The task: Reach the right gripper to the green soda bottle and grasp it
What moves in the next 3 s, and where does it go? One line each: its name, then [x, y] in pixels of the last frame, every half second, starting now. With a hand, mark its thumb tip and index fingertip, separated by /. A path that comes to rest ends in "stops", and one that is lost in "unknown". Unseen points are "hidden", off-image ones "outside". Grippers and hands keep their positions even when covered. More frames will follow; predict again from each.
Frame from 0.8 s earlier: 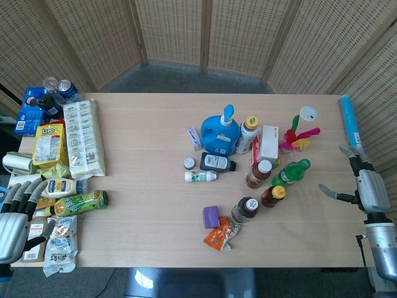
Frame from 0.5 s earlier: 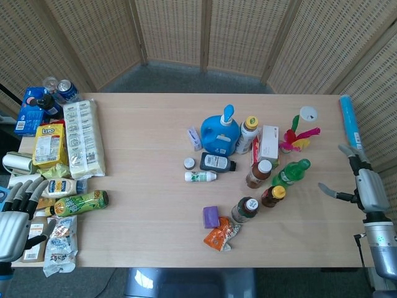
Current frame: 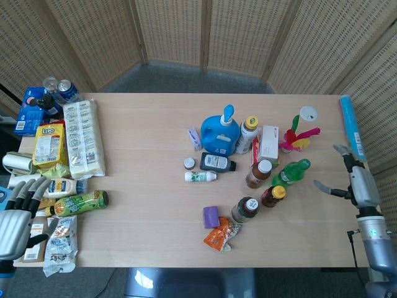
green soda bottle: [290, 174] [290, 174] [290, 174] [291, 173] [295, 168] [310, 162] [319, 152]
left robot hand: [57, 219]/[50, 180] [57, 219]/[50, 180] [54, 220]/[46, 182] [50, 221]/[41, 183] [46, 223]/[37, 184] stops
right robot hand: [314, 181]/[334, 146] [301, 182]/[318, 150] [287, 182]/[301, 150] [285, 181]/[295, 150] [288, 174]/[298, 155] [301, 169]/[310, 149] [309, 161]/[318, 138]

